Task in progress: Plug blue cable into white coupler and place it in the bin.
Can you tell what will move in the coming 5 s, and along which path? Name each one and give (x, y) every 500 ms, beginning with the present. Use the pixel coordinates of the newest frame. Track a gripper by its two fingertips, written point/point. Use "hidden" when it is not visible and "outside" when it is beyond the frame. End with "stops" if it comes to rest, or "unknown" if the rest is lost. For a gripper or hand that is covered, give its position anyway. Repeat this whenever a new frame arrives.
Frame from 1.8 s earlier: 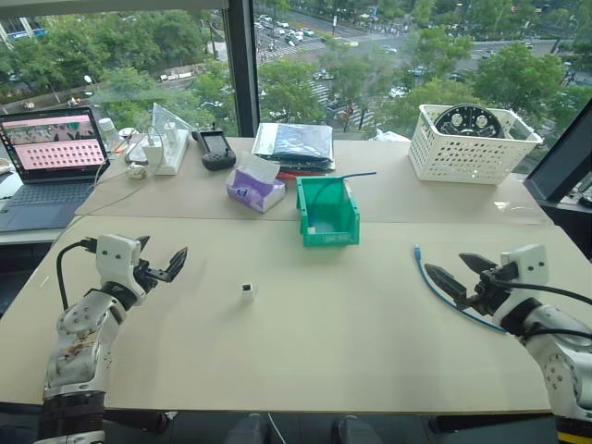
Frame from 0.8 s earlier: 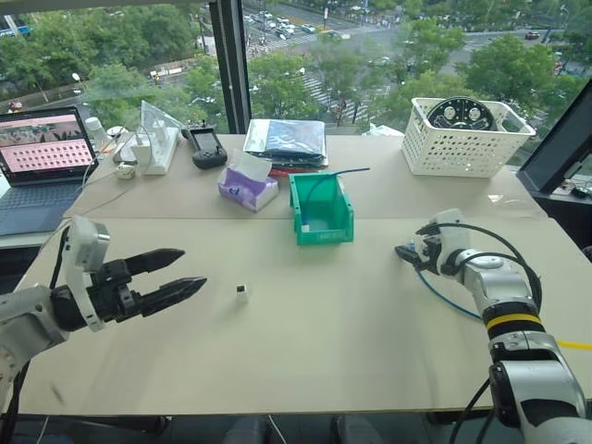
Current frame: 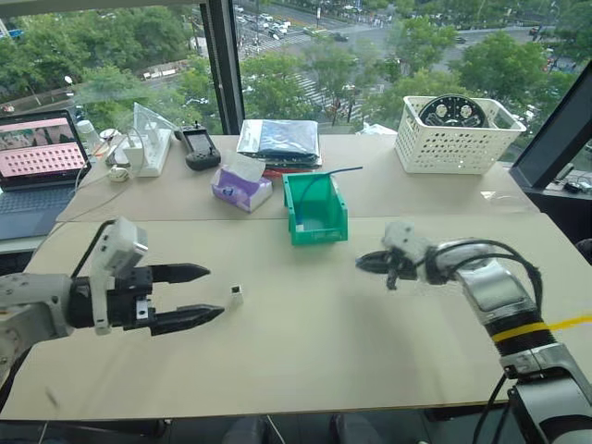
blue cable: (418, 275) (357, 285) (359, 284) (360, 283) (362, 282) (360, 277) (376, 260) (386, 256) (388, 260) (390, 256) (413, 228)
left gripper: (211, 271)/(225, 309) (247, 274)/(257, 318) (268, 278)/(280, 318) (289, 283)/(303, 318) (307, 287)/(321, 315) (316, 293)/(320, 298) (342, 281)/(345, 286) (356, 280)/(359, 285) (359, 284)/(361, 288) (361, 280)/(364, 285) (304, 286)/(323, 314)
right gripper: (355, 264)/(358, 259) (314, 307)/(314, 294) (338, 310)/(345, 290) (362, 313)/(375, 286) (382, 314)/(400, 282) (385, 312)/(403, 279) (380, 291)/(385, 279) (367, 275)/(367, 270) (359, 273)/(359, 269) (363, 275)/(364, 271) (385, 245)/(387, 241)

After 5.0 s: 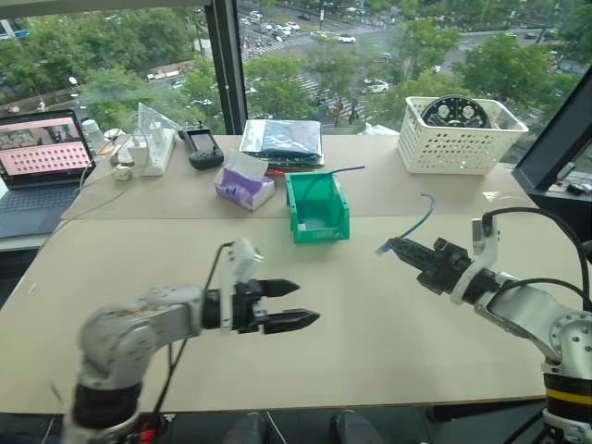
blue cable: (414, 227) (369, 215) (371, 219) (373, 223) (377, 224) (381, 222) (374, 222) (358, 224) (346, 233) (339, 242) (336, 239)
white coupler: hidden (242, 290) (243, 290) (244, 290) (246, 290) (248, 290) (269, 286) (296, 281) (306, 279) stops
left gripper: (301, 287)/(320, 315) (208, 300)/(229, 325) (217, 296)/(245, 312) (226, 292)/(261, 300) (237, 289)/(264, 295) (249, 287)/(264, 292) (275, 282)/(283, 292) (298, 278)/(306, 289) (307, 276)/(315, 287) stops
right gripper: (387, 243)/(388, 239) (352, 231)/(353, 226) (352, 236)/(354, 231) (353, 241)/(355, 236) (356, 240)/(358, 236) (359, 240)/(361, 235) (350, 241)/(352, 236) (330, 245)/(333, 241) (319, 254)/(322, 250) (314, 263)/(316, 259) (311, 265)/(314, 262)

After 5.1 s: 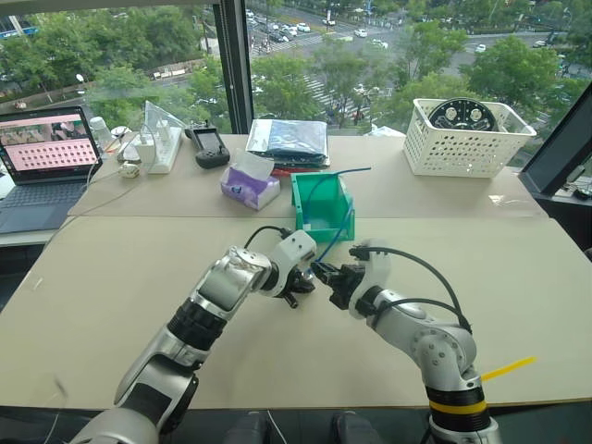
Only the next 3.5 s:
blue cable: (336, 238) (336, 233) (332, 228) (319, 226) (320, 216) (355, 161) (336, 150) (326, 177)
white coupler: (307, 279) (310, 280) (313, 280) (315, 281) (317, 271) (335, 219) (327, 210) (324, 220)
left gripper: (308, 277)/(315, 288) (310, 277)/(317, 289) (314, 277)/(321, 288) (315, 278)/(323, 289) (308, 280)/(318, 292) (279, 286)/(300, 307) (249, 270)/(277, 289) (229, 239)/(259, 256)
right gripper: (311, 265)/(314, 262) (312, 265)/(315, 262) (314, 265)/(317, 261) (313, 269)/(316, 265) (314, 259)/(318, 254) (339, 201)/(342, 197) (328, 187)/(331, 183) (338, 179)/(358, 168)

